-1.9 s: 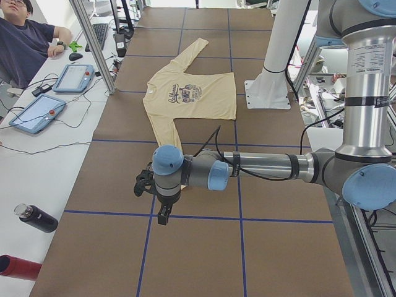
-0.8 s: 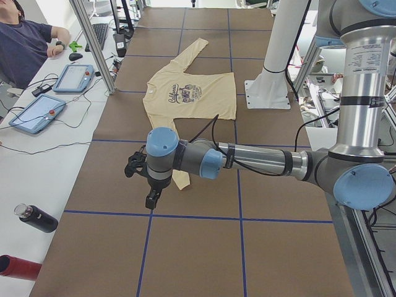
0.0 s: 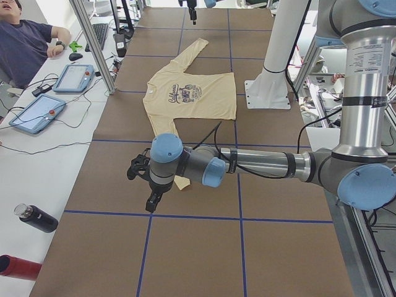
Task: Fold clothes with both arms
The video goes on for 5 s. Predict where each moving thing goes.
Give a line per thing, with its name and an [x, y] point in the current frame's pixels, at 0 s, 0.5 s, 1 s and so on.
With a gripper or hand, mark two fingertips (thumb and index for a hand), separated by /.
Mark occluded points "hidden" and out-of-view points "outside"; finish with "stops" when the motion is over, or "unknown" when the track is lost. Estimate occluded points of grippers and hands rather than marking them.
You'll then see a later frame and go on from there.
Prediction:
hand on the left: outside outside [13, 50]/[13, 54] [15, 55]/[17, 59] [17, 61]/[20, 65] [18, 62]/[20, 65] [18, 62]/[21, 65] [18, 63]/[21, 66] [19, 65]/[22, 69] [21, 74]/[21, 78] [22, 83]/[21, 87]
hand on the right: [48, 52]/[49, 56] [48, 52]/[49, 56] [47, 52]/[48, 56] [32, 52]/[30, 54] [17, 51]/[13, 53] [17, 53]/[11, 54] [17, 53]/[12, 55] [16, 54]/[12, 56] [17, 55]/[13, 58] [24, 56]/[21, 60] [31, 57]/[30, 61]
robot's left gripper: [153, 208]/[164, 188] [154, 205]/[164, 185] [154, 204]/[165, 184] [155, 202]/[166, 182] stops
robot's right gripper: [195, 23]/[192, 18] [199, 33]/[196, 28] [202, 38]/[199, 34] [203, 39]/[199, 35] [202, 40]/[200, 36] [202, 40]/[200, 36] [202, 39]/[201, 38] [201, 39]/[201, 39] [198, 35]/[198, 35] [189, 38]/[189, 38] [179, 47]/[179, 47]

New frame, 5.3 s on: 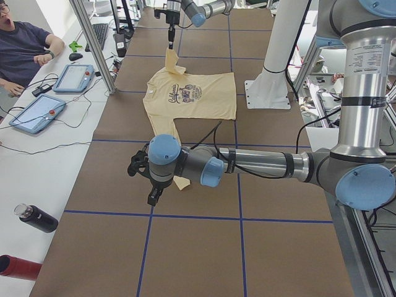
hand on the right: [35, 58]/[35, 62] [39, 62]/[41, 67] [41, 64]/[43, 68] [41, 64]/[44, 70] [41, 65]/[44, 71] [42, 65]/[47, 72] [44, 65]/[48, 72] [46, 66]/[49, 72] [42, 64]/[44, 70] [41, 64]/[43, 70] [44, 66]/[47, 72]
robot's left gripper: [155, 200]/[166, 180] [155, 201]/[166, 180] [155, 201]/[166, 181] [155, 202]/[165, 182] [154, 204]/[164, 183] [152, 197]/[159, 176] [159, 180]/[163, 161] [172, 179]/[172, 162] [185, 187]/[183, 170] [188, 191]/[187, 177] [187, 186]/[187, 181]
robot's right gripper: [172, 48]/[172, 48] [168, 73]/[168, 73] [167, 89]/[167, 89] [164, 94]/[164, 94] [162, 98]/[163, 94] [162, 93]/[165, 88] [170, 78]/[173, 71] [185, 58]/[187, 50] [191, 51]/[192, 43] stops

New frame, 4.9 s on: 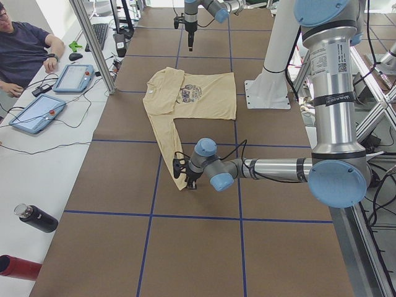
yellow long-sleeve shirt: [184, 105] [184, 104] [184, 104] [185, 103] [185, 100] [186, 97] stops
robot's left gripper: [188, 187]/[187, 181] [187, 180]/[187, 180] [190, 167]/[190, 167] [188, 144]/[188, 144] [178, 105]/[178, 105] [171, 65]/[171, 65] [175, 60]/[175, 60] [176, 69]/[176, 69] [185, 66]/[184, 64] [189, 70]/[186, 57] [191, 76]/[188, 62]
robot's right gripper: [191, 50]/[192, 43] [191, 50]/[192, 42] [193, 49]/[194, 41] [195, 45]/[195, 37] [197, 40]/[196, 32] [197, 37]/[195, 28] [197, 37]/[195, 29] [196, 37]/[195, 29] [196, 38]/[194, 30] [195, 38]/[194, 30] [195, 41]/[195, 34]

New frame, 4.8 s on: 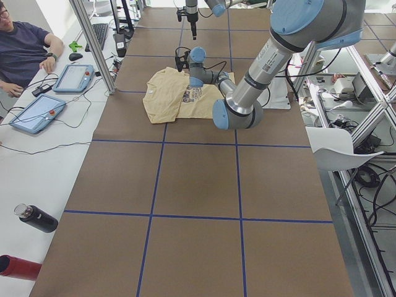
robot's left gripper: [190, 72]/[187, 59] [194, 78]/[190, 64] [199, 87]/[197, 73] [203, 95]/[200, 80] [204, 96]/[201, 81] [204, 96]/[201, 81] [204, 96]/[201, 81] [204, 96]/[201, 81] [204, 96]/[202, 81] [204, 96]/[201, 81] [208, 101]/[205, 87]
robot's right gripper: [195, 39]/[194, 31] [199, 47]/[199, 40] [215, 62]/[215, 56] [231, 73]/[231, 67] [235, 76]/[235, 70] [236, 77]/[236, 71] [233, 76]/[233, 71] [232, 76]/[233, 72] [233, 77]/[233, 73] [232, 75]/[232, 75] [230, 72]/[230, 72]

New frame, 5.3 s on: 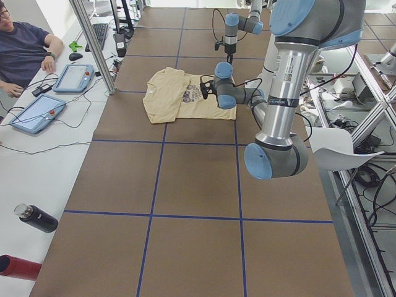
yellow long-sleeve shirt: [187, 95] [187, 95] [187, 95] [187, 95] [187, 95] [187, 95] [187, 95] [187, 95] [189, 95] [192, 94] [199, 94]
robot's left gripper: [221, 107]/[217, 93] [236, 113]/[231, 102] [237, 118]/[232, 107] [237, 119]/[231, 109] [236, 119]/[232, 111] [236, 119]/[232, 111] [235, 119]/[232, 112] [233, 115]/[233, 115] [233, 111]/[233, 111] [238, 112]/[238, 112] [252, 107]/[252, 106]
robot's right gripper: [229, 71]/[229, 71] [229, 71]/[229, 71] [228, 71]/[229, 71] [228, 71]/[228, 71] [228, 71]/[228, 71] [228, 71]/[228, 71] [228, 71]/[228, 71] [228, 71]/[228, 71] [228, 71]/[228, 70] [231, 65]/[231, 65] [243, 62]/[243, 62]

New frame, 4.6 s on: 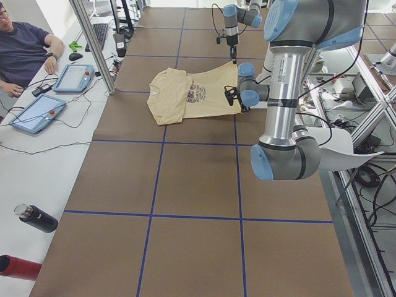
yellow long-sleeve shirt: [192, 94] [201, 93] [195, 95] [190, 95] [185, 94] [182, 94] [180, 95] stops
robot's left gripper: [242, 112]/[242, 111] [253, 105]/[253, 105] [241, 102]/[240, 101] [219, 92]/[219, 92] [199, 90]/[199, 90] [188, 91]/[188, 91] [177, 95]/[177, 95] [172, 104]/[172, 104] [174, 103]/[174, 102] [169, 114]/[169, 113] [167, 113]/[167, 113]
robot's right gripper: [234, 64]/[234, 64] [244, 63]/[244, 62] [230, 60]/[230, 60] [209, 58]/[209, 58] [193, 52]/[193, 52] [181, 46]/[181, 46] [172, 53]/[172, 53] [171, 62]/[171, 62] [171, 68]/[172, 68] stops

